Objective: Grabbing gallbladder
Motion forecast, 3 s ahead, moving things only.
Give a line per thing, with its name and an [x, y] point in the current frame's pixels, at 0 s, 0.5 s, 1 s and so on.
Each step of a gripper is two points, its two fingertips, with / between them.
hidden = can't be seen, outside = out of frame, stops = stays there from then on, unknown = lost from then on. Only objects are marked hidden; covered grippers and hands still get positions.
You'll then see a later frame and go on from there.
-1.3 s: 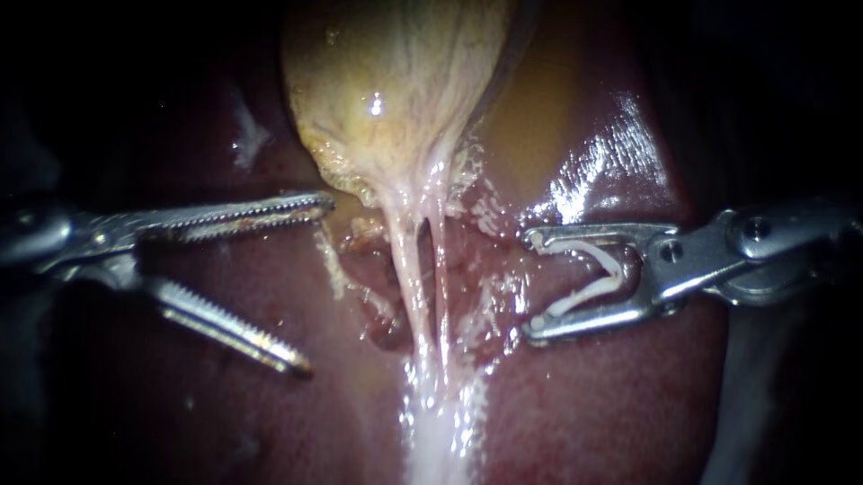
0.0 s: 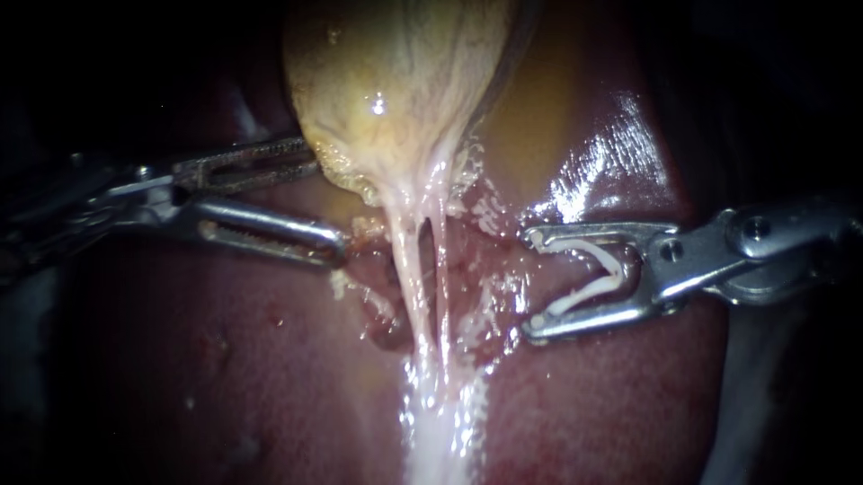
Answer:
left gripper: [337, 148]/[347, 248] [359, 159]/[372, 221] [381, 169]/[397, 194] [381, 176]/[394, 190] [376, 182]/[384, 192] [351, 174]/[357, 182] [328, 163]/[333, 171]

